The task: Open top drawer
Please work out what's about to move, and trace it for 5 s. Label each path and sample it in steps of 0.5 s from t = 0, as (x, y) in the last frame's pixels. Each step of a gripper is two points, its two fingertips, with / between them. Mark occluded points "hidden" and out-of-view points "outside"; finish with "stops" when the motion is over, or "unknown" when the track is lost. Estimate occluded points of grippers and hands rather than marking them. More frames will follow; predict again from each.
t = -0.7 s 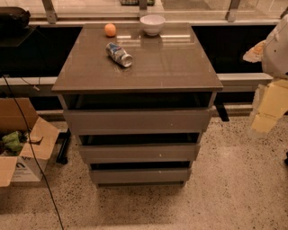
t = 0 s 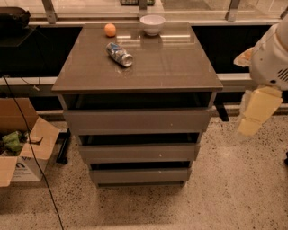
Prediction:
robot gripper with yellow fingers: (243, 139)/(236, 133) (214, 146)/(208, 141) (196, 149)/(191, 145) (183, 150)/(180, 146) (173, 150)/(170, 146) (167, 147)/(164, 143) (164, 142)/(161, 138) (162, 138)/(160, 135) (164, 135)/(162, 132) (166, 133)/(163, 130) (165, 137)/(162, 134)

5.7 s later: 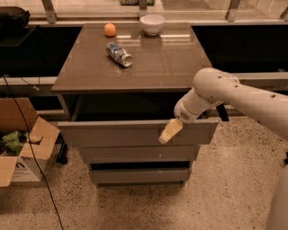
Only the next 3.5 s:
grey drawer: (138, 122) (138, 122) (138, 124) (138, 126) (138, 129) (138, 130) stops
robot gripper with yellow fingers: (162, 142)/(160, 139) (170, 148)/(167, 145) (176, 148)/(174, 145) (178, 150)/(175, 146) (178, 155)/(176, 152) (178, 160)/(175, 157) (180, 165)/(176, 162) (182, 170)/(179, 167)

